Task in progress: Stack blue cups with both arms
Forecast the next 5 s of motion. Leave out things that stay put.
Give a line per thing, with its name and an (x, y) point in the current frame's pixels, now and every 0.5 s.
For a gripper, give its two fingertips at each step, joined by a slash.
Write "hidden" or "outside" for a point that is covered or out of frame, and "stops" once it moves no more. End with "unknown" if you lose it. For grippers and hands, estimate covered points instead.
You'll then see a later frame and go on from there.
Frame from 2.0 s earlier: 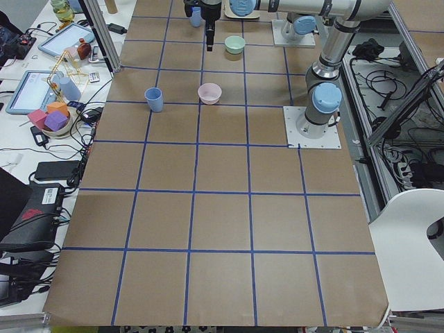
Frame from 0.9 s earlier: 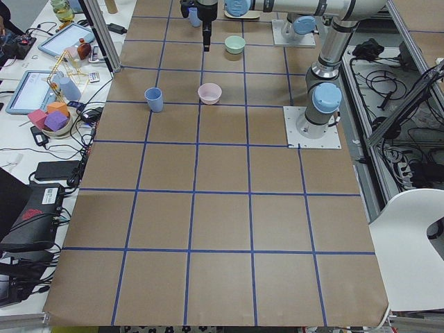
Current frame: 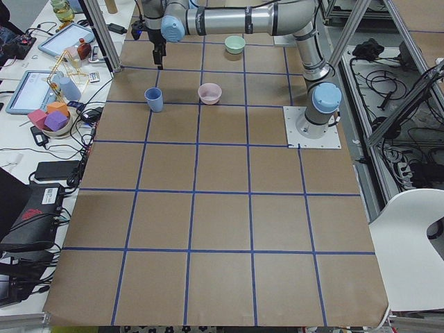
blue cup: (154, 100) (154, 99) (154, 98) (154, 94) (162, 68) (180, 61) (195, 57) (196, 59) stops
right gripper: (160, 69)/(161, 65) (157, 77)/(158, 73) (154, 84)/(155, 81) (153, 87)/(154, 84) (161, 60)/(162, 57) (179, 54)/(179, 51) (192, 50)/(192, 47) (190, 49)/(190, 45) (190, 47)/(190, 43) (194, 41)/(194, 37) (197, 43)/(197, 39)

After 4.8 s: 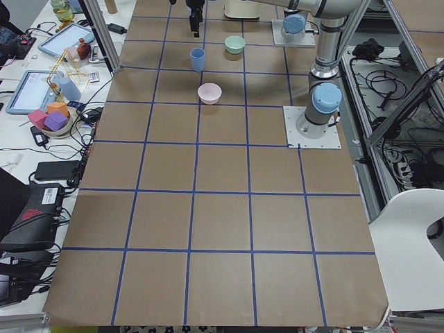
blue cup: hidden (195, 15) (195, 15) (195, 15) (193, 15) (191, 16) (192, 26) (194, 37) (195, 43) (196, 47) (197, 51)
right gripper: (196, 37)/(196, 34) (199, 49)/(199, 45) stops
left gripper: outside outside outside (193, 9)/(193, 6) (191, 9)/(191, 6) (190, 9)/(190, 7) (191, 20)/(191, 17) (193, 30)/(193, 28) (191, 32)/(191, 29) (188, 31)/(189, 28) (186, 30)/(186, 27)

